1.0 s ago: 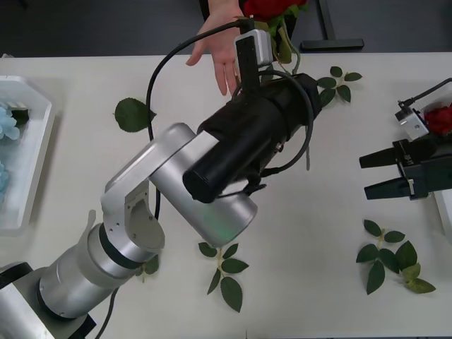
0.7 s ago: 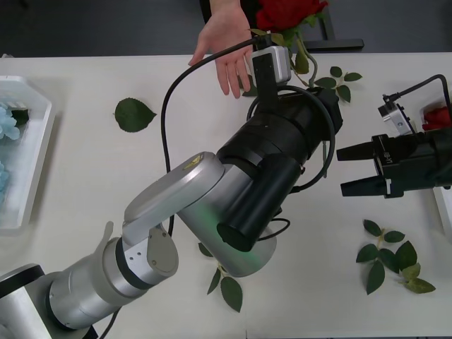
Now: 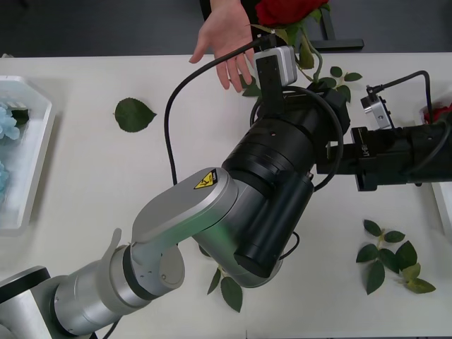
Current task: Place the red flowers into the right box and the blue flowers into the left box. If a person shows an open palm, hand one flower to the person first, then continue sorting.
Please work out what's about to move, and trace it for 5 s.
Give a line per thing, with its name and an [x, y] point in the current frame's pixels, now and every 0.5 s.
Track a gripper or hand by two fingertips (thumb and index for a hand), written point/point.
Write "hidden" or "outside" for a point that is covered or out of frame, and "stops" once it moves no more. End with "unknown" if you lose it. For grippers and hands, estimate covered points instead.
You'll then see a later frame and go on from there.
red rose with long stem: [303, 61] [300, 60] [308, 50] [340, 18] hidden hidden hidden [254, 8] [232, 16] hidden hidden
human hand: [191, 62]/[227, 89] [192, 60]/[225, 84] [219, 55]/[233, 75] [288, 30]/[254, 51] outside outside outside outside [244, 8]/[239, 14] outside outside
robot's left gripper: [322, 84]/[322, 84] [340, 78]/[303, 83] [352, 74]/[292, 81] [351, 73]/[291, 80] [351, 73]/[291, 80] [351, 73]/[291, 80] [351, 73]/[291, 80] [351, 73]/[291, 80] [351, 73]/[291, 80] [342, 79]/[285, 88] [251, 73]/[204, 72]
robot's right gripper: [315, 163]/[314, 155] [312, 158]/[312, 157] [313, 142]/[314, 142] [322, 67]/[322, 67] outside outside outside [282, 12]/[298, 3] [356, 93]/[352, 74] [376, 126]/[372, 99] [385, 130]/[382, 100]

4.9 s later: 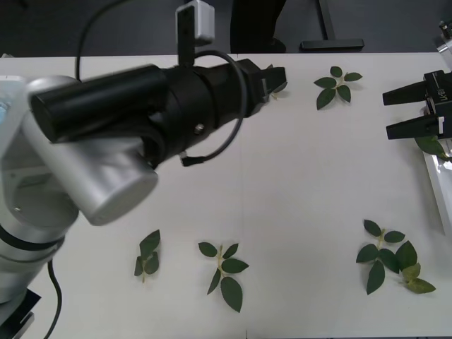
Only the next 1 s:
robot's left gripper: [276, 73]/[226, 80] [163, 120]/[130, 95] [117, 181]/[103, 135]
robot's right gripper: [387, 128]/[383, 100] [377, 141]/[373, 108] [377, 145]/[373, 111]

